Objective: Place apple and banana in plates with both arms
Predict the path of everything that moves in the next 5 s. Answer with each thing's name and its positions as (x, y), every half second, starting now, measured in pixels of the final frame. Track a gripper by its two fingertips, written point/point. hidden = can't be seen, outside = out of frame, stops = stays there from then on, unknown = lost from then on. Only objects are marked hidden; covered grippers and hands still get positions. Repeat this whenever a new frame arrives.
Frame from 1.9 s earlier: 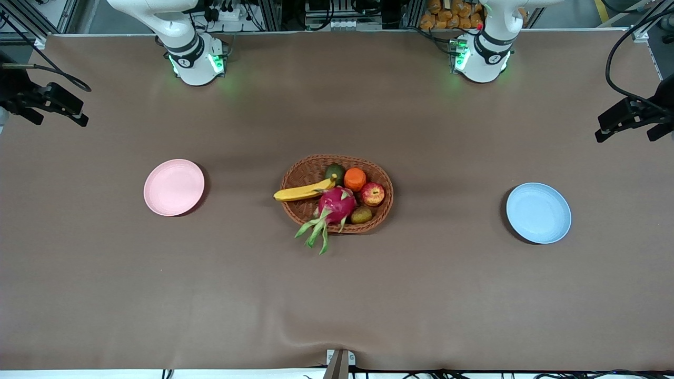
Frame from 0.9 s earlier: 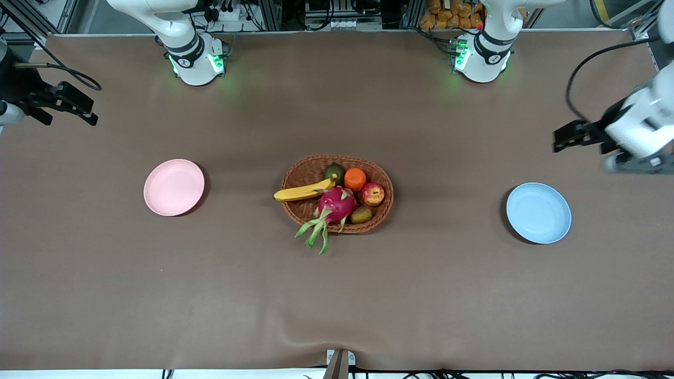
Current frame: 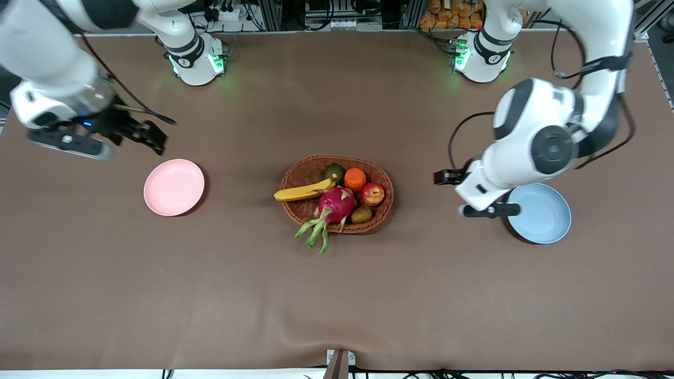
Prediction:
yellow banana: (305, 191) (305, 191) (305, 191) (305, 191) (305, 191) (306, 191) (306, 191) (306, 190) (303, 187) (290, 178) (252, 173)
red apple: (372, 194) (372, 194) (372, 194) (372, 194) (372, 194) (371, 192) (370, 190) (378, 189) (422, 195) (479, 207) (501, 208)
robot's left gripper: (440, 182)/(473, 181) (395, 190)/(424, 184) (372, 197)/(397, 185) (364, 202)/(385, 185) (363, 202)/(383, 185) (362, 204)/(381, 187) (362, 201)/(377, 189) (366, 194)/(383, 181) (410, 201)/(429, 189) (479, 212)/(501, 206) (532, 215)/(555, 214)
robot's right gripper: (124, 143)/(162, 152) (196, 159)/(226, 177) (228, 170)/(251, 193) (251, 179)/(269, 203) (276, 183)/(289, 209) (288, 180)/(300, 205) (292, 181)/(305, 206) (298, 183)/(307, 200) (298, 185)/(303, 195) (283, 175)/(288, 186) (223, 161)/(231, 172)

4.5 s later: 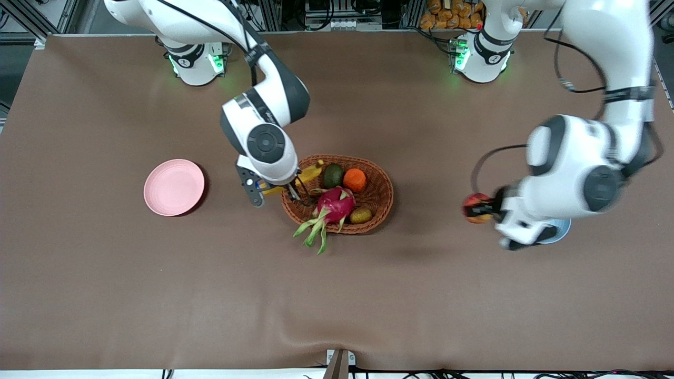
yellow banana: (294, 179) (256, 174) (217, 168) (184, 166) (170, 175) (180, 182) (175, 181) (171, 177) stops
red apple: (477, 207) (499, 208) (520, 208) (539, 208) (548, 206) stops
robot's left gripper: (470, 211)/(492, 204) (530, 215)/(553, 212) (526, 212)/(547, 212) (536, 205)/(557, 206) (539, 203)/(560, 204) (536, 208)/(564, 210) (565, 207)/(600, 213) (556, 202)/(595, 204) (551, 194)/(589, 193) (580, 181)/(622, 176) (584, 162)/(627, 156)
robot's right gripper: (285, 176)/(291, 187) (228, 163)/(236, 174) (190, 153)/(200, 162) (183, 162)/(193, 170) (167, 171)/(177, 178) (178, 180)/(187, 186) (171, 181)/(184, 188) (152, 179)/(178, 191) (150, 177)/(181, 187) (129, 152)/(166, 163) (99, 144)/(138, 157)

